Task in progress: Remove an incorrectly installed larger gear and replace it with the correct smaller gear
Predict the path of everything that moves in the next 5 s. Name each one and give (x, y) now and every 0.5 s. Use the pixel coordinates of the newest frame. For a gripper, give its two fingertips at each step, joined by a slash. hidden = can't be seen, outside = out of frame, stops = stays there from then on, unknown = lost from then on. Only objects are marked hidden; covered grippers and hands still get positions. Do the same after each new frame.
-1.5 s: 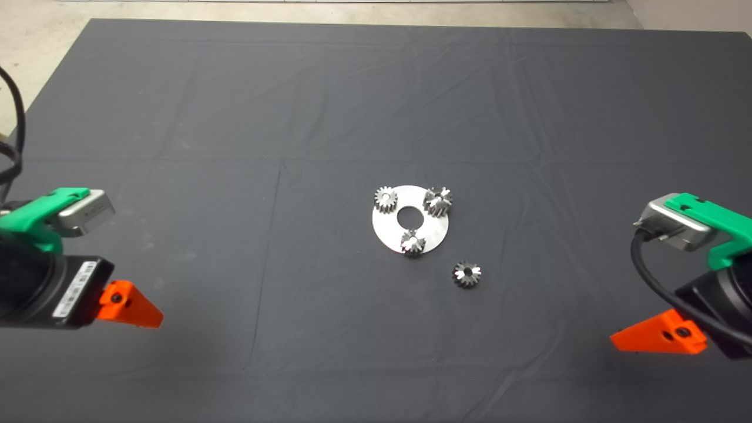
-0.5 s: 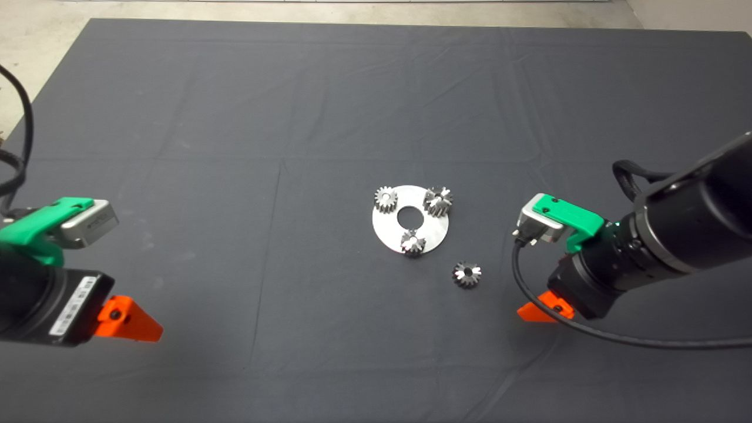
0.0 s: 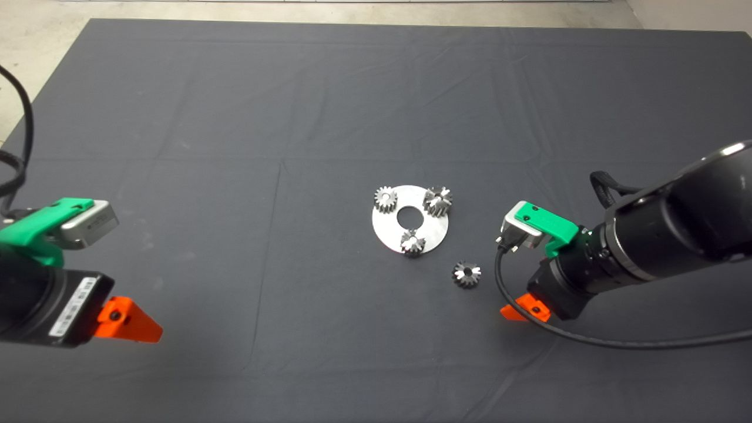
robot's right gripper: (510, 310)/(545, 268) (496, 286)/(533, 248) (451, 251)/(490, 222) (442, 234)/(480, 208) (440, 219)/(480, 197) (427, 211)/(467, 191) (426, 213)/(461, 195) (424, 210)/(454, 196) (423, 209)/(449, 196) stops

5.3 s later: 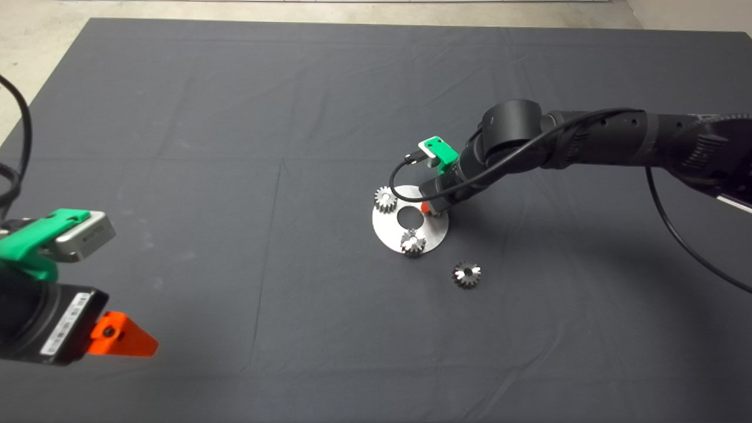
robot's right gripper: (426, 207)/(446, 198) (425, 202)/(445, 193) (427, 173)/(448, 163) (464, 178)/(485, 169) (490, 221)/(510, 212) (490, 222)/(510, 214) (497, 222)/(518, 212) (492, 221)/(521, 205) (492, 240)/(524, 215) (478, 268)/(504, 237) (455, 271)/(476, 236)

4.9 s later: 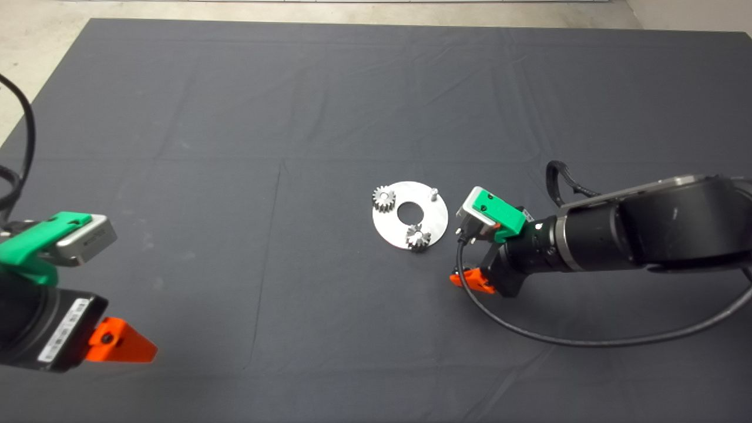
robot's right gripper: (456, 273)/(477, 238) (462, 267)/(483, 233) (464, 287)/(485, 253) (461, 289)/(483, 254) (461, 288)/(482, 256) (455, 283)/(477, 253) (453, 294)/(473, 263) (454, 285)/(471, 259) (454, 285)/(471, 259) (456, 284)/(470, 262) (459, 281)/(472, 261)

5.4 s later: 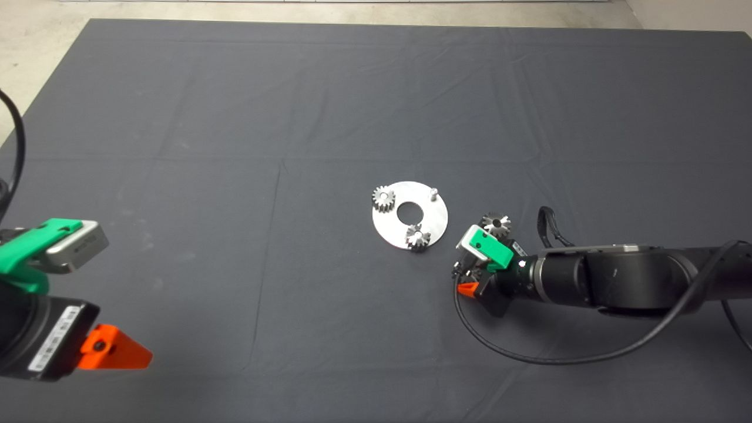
smaller steel gear: (465, 271) (465, 271) (466, 271) (482, 224) (457, 194) (438, 181) hidden hidden hidden (440, 182) (439, 188)
robot's right gripper: (460, 283)/(471, 265) (461, 282)/(471, 266) (462, 282)/(471, 267) (475, 240)/(486, 224) (463, 206)/(475, 192) (420, 188)/(434, 178) (425, 186)/(440, 177) (431, 186)/(446, 177) (438, 196)/(452, 186) (433, 189)/(448, 179) (432, 196)/(446, 187)

